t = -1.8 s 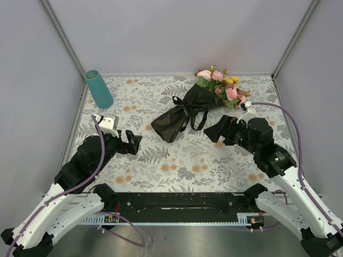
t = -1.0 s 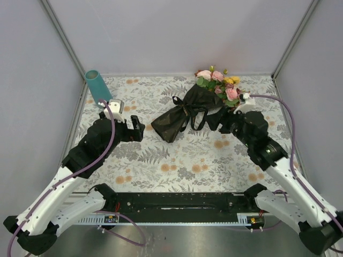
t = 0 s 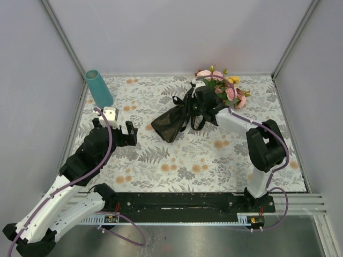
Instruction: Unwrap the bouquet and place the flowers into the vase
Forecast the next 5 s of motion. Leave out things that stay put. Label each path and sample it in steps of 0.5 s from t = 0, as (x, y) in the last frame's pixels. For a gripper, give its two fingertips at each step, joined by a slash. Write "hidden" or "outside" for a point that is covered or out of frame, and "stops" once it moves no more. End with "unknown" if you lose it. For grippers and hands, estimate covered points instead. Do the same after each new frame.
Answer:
black ribbon: (190, 113) (190, 114) (192, 115) (194, 116) (195, 116) (198, 108) (200, 100) (202, 92) (202, 83) (204, 80) (205, 105)
black wrapping paper: (187, 111) (188, 112) (189, 114) (191, 117) (192, 118) stops
robot's left gripper: (116, 126)/(136, 128) (116, 126)/(136, 128) (119, 128)/(139, 129) (141, 129)/(156, 127) (160, 135)/(168, 134) (161, 137)/(168, 136) (160, 138)/(167, 137) (160, 140)/(167, 138) (160, 140)/(167, 139) (159, 140)/(169, 138) (157, 115)/(170, 115)
robot's right gripper: (183, 111)/(188, 111) (184, 115)/(188, 114) (188, 115)/(188, 115) (188, 119)/(188, 119) (187, 116)/(187, 116) (192, 107)/(192, 107) (204, 89)/(204, 89) (218, 55)/(218, 55) (212, 41)/(212, 41) (211, 41)/(211, 41) (203, 108)/(203, 108)

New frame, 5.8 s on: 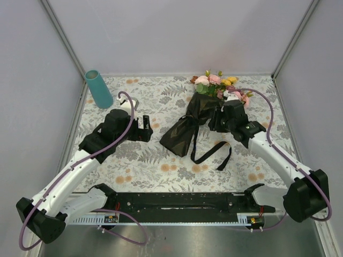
black ribbon: (206, 147) (206, 147) (206, 147) (206, 147) (205, 145) (202, 144) (199, 145) stops
robot's left gripper: (133, 128)/(152, 131) (131, 127)/(150, 130) (130, 127)/(148, 130) (128, 126)/(147, 129) (128, 126)/(147, 128) (129, 127)/(147, 129) (145, 134)/(159, 135) (165, 141)/(173, 141) (173, 151)/(179, 151) (170, 152)/(176, 152) (167, 154)/(172, 154)
robot's right gripper: (209, 125)/(216, 125) (191, 109)/(197, 108) (189, 116)/(194, 115) (192, 115)/(192, 115) (193, 105)/(193, 105) (173, 113)/(175, 112) (193, 114)/(196, 113) (194, 113)/(197, 111) (194, 117)/(197, 116) (196, 119)/(196, 119) (197, 118)/(198, 118)

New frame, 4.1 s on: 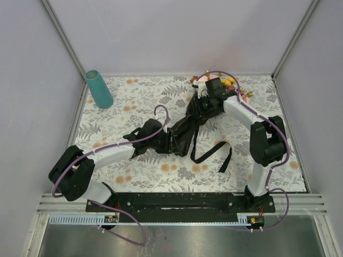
black ribbon: (199, 145) (199, 145) (199, 145) (199, 145) (206, 140) (208, 132) (210, 123) (206, 126) (203, 129) (202, 129) (190, 117)
robot's left gripper: (173, 151)/(179, 151) (168, 153)/(174, 153) (165, 154)/(170, 154) (177, 145)/(183, 145) (175, 151)/(181, 152) (175, 151)/(181, 151) (174, 150)/(181, 151) (182, 126)/(194, 134) (198, 120)/(208, 136) (209, 125)/(210, 127) (207, 116)/(207, 116)
robot's right gripper: (194, 118)/(197, 117) (197, 119)/(197, 119) (197, 118)/(197, 118) (197, 118)/(197, 118) (202, 114)/(202, 114) (223, 98)/(223, 98) (237, 78)/(237, 78) (219, 107)/(219, 107) (214, 110)/(214, 110) (213, 111)/(213, 111) (214, 117)/(221, 116)

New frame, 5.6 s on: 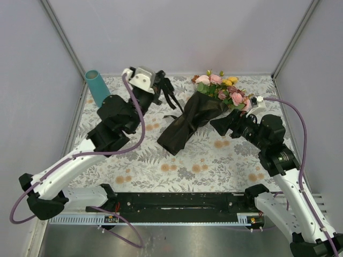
black ribbon: (174, 100) (139, 113) (100, 141) (106, 145) (113, 147) (115, 146) stops
robot's left gripper: (164, 72)/(164, 72) (69, 55)/(69, 55) (41, 71)/(41, 71) (84, 104)/(84, 104) (106, 136)/(107, 136) (111, 135)/(127, 131) (158, 137)/(167, 142) (179, 149)/(185, 153) (163, 134)/(168, 135) (183, 147)/(190, 151) (171, 129)/(179, 132)
robot's right gripper: (211, 121)/(223, 121) (210, 121)/(222, 122) (210, 122)/(222, 123) (209, 124)/(222, 126) (213, 124)/(225, 130) (212, 126)/(223, 133) (206, 125)/(211, 128) (200, 110)/(202, 112) (201, 116)/(202, 117) (202, 120)/(203, 121) (203, 120)/(204, 121)

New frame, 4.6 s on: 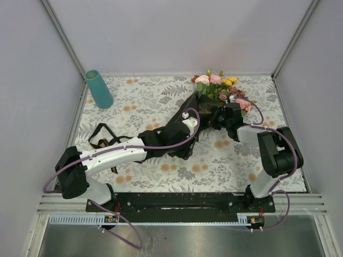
black wrapping paper: (191, 121) (183, 121) (180, 119) (178, 119) (178, 119) (178, 120) (184, 126) (187, 132) (188, 134) (188, 135) (185, 137)
robot's left gripper: (185, 149)/(191, 153) (159, 122)/(167, 124) (147, 117)/(158, 119) (154, 118)/(166, 122) (162, 111)/(174, 114) (179, 126)/(187, 131) (199, 149)/(204, 156) (194, 144)/(202, 153) (137, 116)/(156, 123) (112, 124)/(133, 125) (115, 127)/(135, 128)
robot's right gripper: (202, 120)/(203, 121) (203, 120)/(204, 121) (203, 121)/(204, 122) (204, 121)/(205, 122) (205, 118)/(206, 118) (213, 108)/(214, 108) (222, 103)/(223, 104) (219, 111)/(220, 111) (209, 133)/(210, 134) (183, 141)/(184, 141) (168, 161)/(169, 161)

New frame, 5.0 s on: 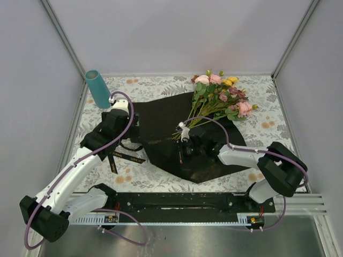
black wrapping paper: (185, 138) (184, 140) (182, 143) stops
long-stemmed pink rose: (225, 116) (225, 116) (225, 116) (225, 116) (225, 116) (224, 113) (214, 111) (200, 110) (186, 111) (175, 117) (168, 120)
robot's left gripper: (115, 128)/(135, 128) (120, 133)/(135, 129) (130, 138)/(144, 135) (126, 132)/(143, 132) (125, 133)/(142, 133) (121, 132)/(139, 131) (119, 132)/(137, 131) (132, 132)/(147, 134) (157, 130)/(166, 134) (168, 129)/(174, 132) (173, 129)/(173, 129)
robot's right gripper: (168, 163)/(168, 163) (175, 169)/(175, 169) (181, 154)/(182, 154) (204, 121)/(206, 123) (206, 119)/(209, 123) (208, 118)/(209, 120) (212, 114)/(213, 114) (207, 112)/(208, 112) (177, 135)/(178, 134) (168, 141)/(168, 141) (164, 145)/(164, 144)

